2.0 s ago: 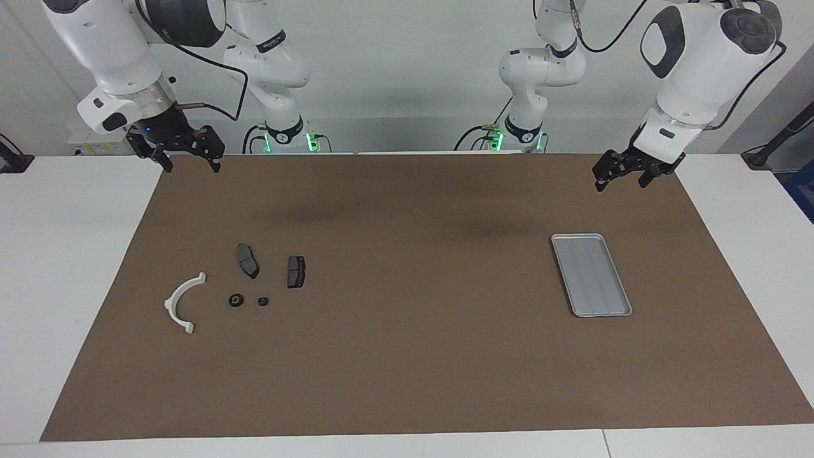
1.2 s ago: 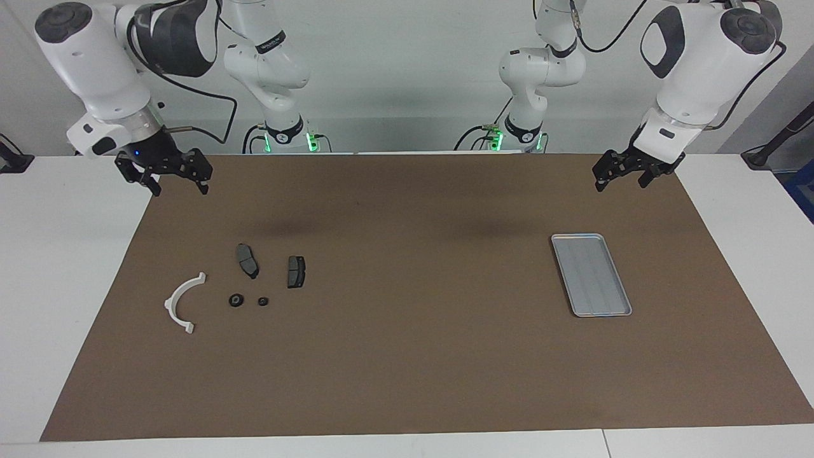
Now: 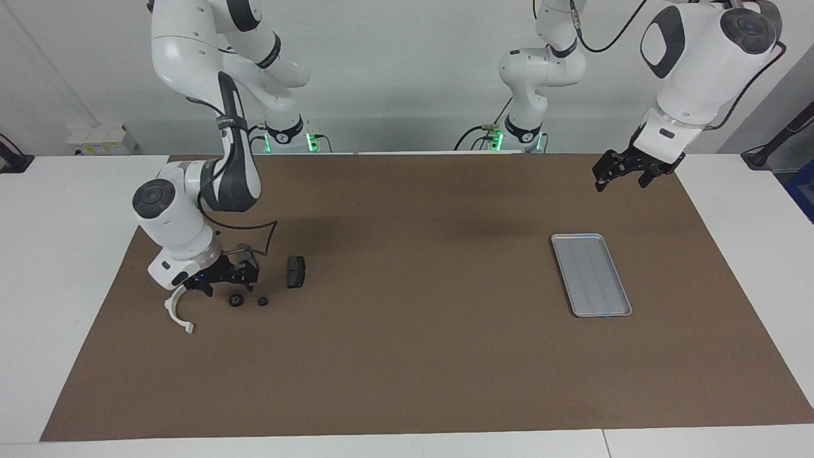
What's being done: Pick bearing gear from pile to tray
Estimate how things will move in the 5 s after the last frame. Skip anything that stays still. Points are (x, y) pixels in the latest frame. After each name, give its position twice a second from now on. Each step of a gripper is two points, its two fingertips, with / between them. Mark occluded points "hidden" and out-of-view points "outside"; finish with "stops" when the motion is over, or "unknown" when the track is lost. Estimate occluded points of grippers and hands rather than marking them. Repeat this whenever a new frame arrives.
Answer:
larger black bearing gear: (235, 300) (235, 300) (235, 300) (235, 300) (235, 300) (236, 298) (268, 280) (396, 245) (427, 251) (424, 256) (422, 258)
robot's right gripper: (209, 292)/(247, 288) (216, 298)/(250, 294) (216, 299)/(250, 295) (218, 299)/(251, 296) (224, 300)/(249, 297) (226, 300)/(240, 299) (267, 276)/(282, 277) (399, 241)/(412, 243) (420, 251)/(432, 253) (415, 256)/(430, 260) (359, 263)/(395, 271)

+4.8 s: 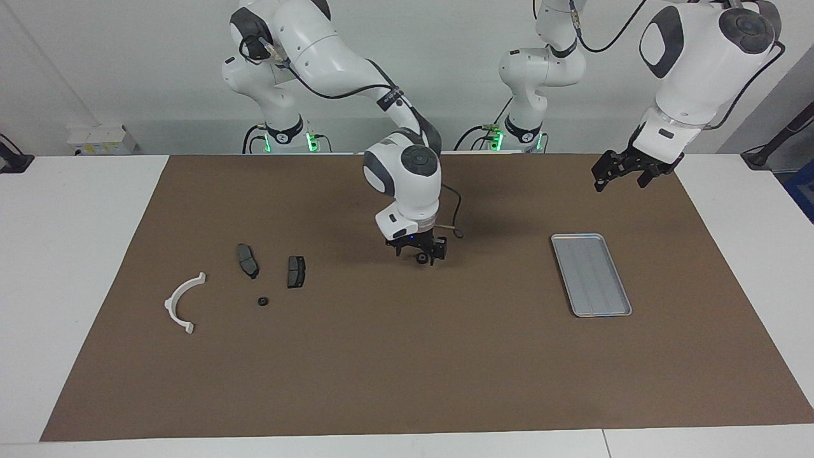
larger black bearing gear: (422, 258) (422, 258) hidden hidden hidden (422, 258) (422, 259) (420, 260) (428, 260) (502, 250) (571, 244)
smaller black bearing gear: (262, 302) (262, 302) (262, 302) (262, 302) (262, 302) (262, 302) (262, 301) (261, 299) (268, 295) (308, 283) (364, 262)
robot's left gripper: (602, 188)/(641, 183) (528, 218)/(562, 205) (433, 274)/(462, 256) (417, 277)/(445, 261) (411, 272)/(439, 257) (407, 267)/(434, 254) (407, 266)/(431, 255) (411, 266)/(429, 257) (424, 265)/(435, 260) (524, 245)/(535, 242) (576, 248)/(589, 247)
robot's right gripper: (399, 256)/(429, 264) (278, 282)/(318, 281) (252, 300)/(290, 294) (242, 302)/(279, 296) (245, 300)/(281, 294) (249, 300)/(279, 295) (259, 300)/(268, 299) (261, 300)/(270, 299) (261, 293)/(270, 292) (288, 285)/(298, 285) (363, 259)/(372, 260)

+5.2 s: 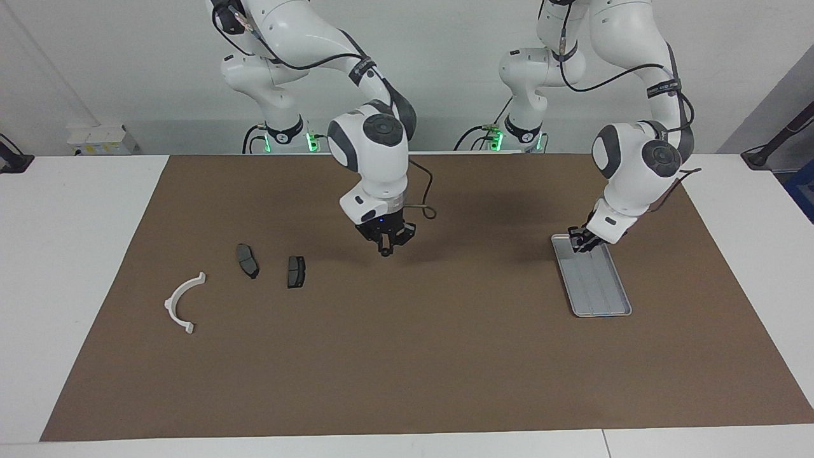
smaller black bearing gear: (385, 253) (418, 252) (418, 257) (416, 258) (415, 259) (415, 260) (415, 260) (415, 260) (416, 261) (439, 270) (523, 281)
robot's left gripper: (579, 252)/(591, 251) (586, 253)/(597, 252) (582, 254)/(594, 253) (579, 254)/(591, 253) (574, 256)/(603, 252) (510, 266)/(538, 253) (415, 268)/(443, 253) (406, 268)/(431, 254) (412, 264)/(419, 260) (446, 272)/(453, 268) (564, 289)/(572, 286)
robot's right gripper: (390, 247)/(399, 248) (415, 250)/(423, 251) (414, 256)/(422, 257) (411, 257)/(420, 259) (379, 262)/(411, 270) (308, 274)/(346, 278) (222, 292)/(262, 290) (190, 275)/(233, 275) (182, 273)/(224, 273) stops

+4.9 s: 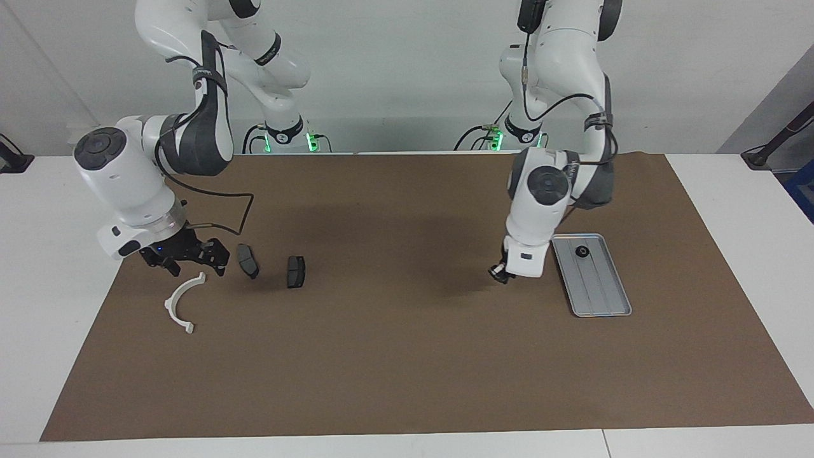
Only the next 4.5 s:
smaller black bearing gear: (500, 279) (589, 288) stops
robot's left gripper: (540, 286)/(547, 282) (590, 291)/(597, 287) (595, 291)/(603, 288) (593, 290)/(600, 287) (586, 290)/(606, 282) (607, 256)/(639, 244) (619, 200)/(654, 188) stops
robot's right gripper: (179, 273)/(220, 273) (182, 273)/(223, 273) (172, 268)/(215, 268) (143, 201)/(192, 203) (156, 184)/(203, 186) (158, 182)/(204, 184) (158, 182)/(205, 184) (164, 182)/(209, 183) (179, 181)/(225, 180) (180, 180)/(226, 179)

